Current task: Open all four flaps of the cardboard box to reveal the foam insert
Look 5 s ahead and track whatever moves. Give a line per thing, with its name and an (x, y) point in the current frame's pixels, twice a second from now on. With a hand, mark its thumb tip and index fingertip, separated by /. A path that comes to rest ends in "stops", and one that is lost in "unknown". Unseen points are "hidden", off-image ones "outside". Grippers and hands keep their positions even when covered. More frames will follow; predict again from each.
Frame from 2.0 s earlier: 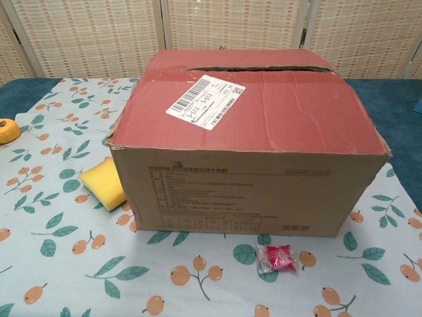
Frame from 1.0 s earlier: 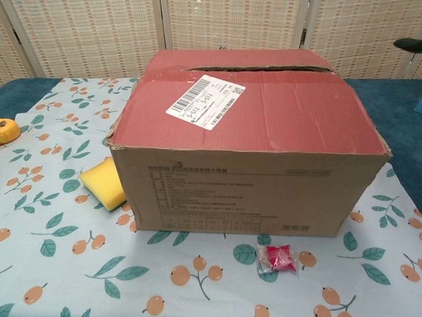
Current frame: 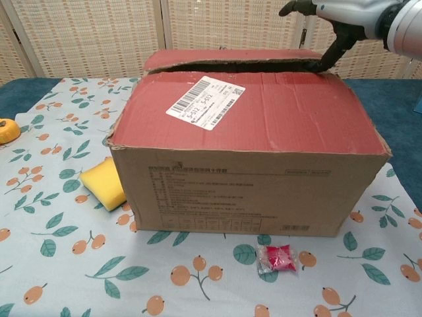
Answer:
cardboard box with red flaps: (247, 143) (245, 125) (245, 125) (246, 138) (246, 139) (246, 139) (246, 139) (246, 139) (248, 131) (251, 114) (243, 126)
right robot hand: (306, 65)/(280, 15) outside outside outside (336, 10)/(323, 0) (340, 4)/(316, 2) (339, 18)/(311, 18) (340, 43)/(310, 26) (350, 42)/(316, 24) outside outside

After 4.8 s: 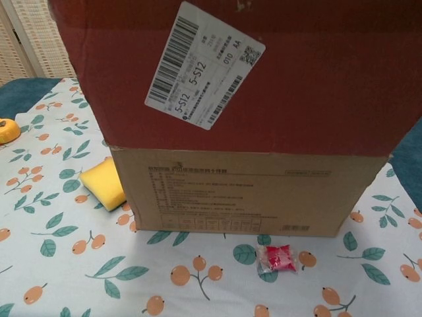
cardboard box with red flaps: (243, 111) (244, 149) (245, 180) (245, 180) (245, 180) (245, 180) (246, 179) (258, 177) (273, 170) (278, 164) (275, 170)
right robot hand: outside outside (396, 9)/(371, 17) (256, 31)/(263, 27) (209, 66)/(228, 57) (203, 88)/(223, 79) (217, 96)/(235, 87) (245, 73)/(263, 64) (296, 29)/(316, 25) (342, 0)/(363, 0) outside

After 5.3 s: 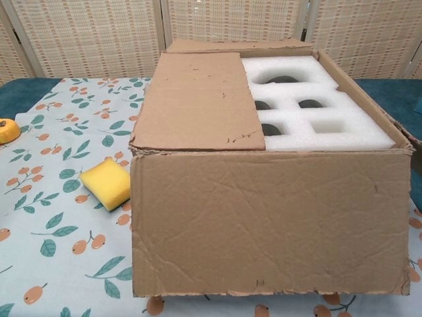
left robot hand: outside (2, 38)/(59, 77) (144, 29)/(179, 71) (223, 40)/(242, 79) (252, 44)/(260, 81) (254, 58)/(258, 93) (248, 60)/(250, 92) (244, 46)/(248, 79) (240, 20)/(243, 54) (220, 0)/(223, 20) outside

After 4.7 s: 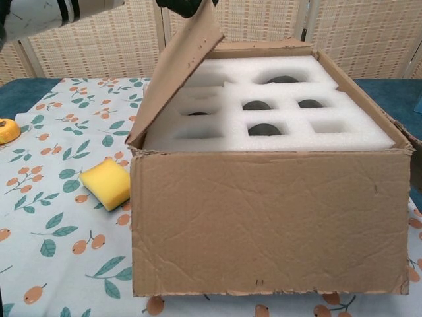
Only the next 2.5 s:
cardboard box with red flaps: (269, 170) (267, 169) (255, 165) (246, 162) (252, 168) (254, 171)

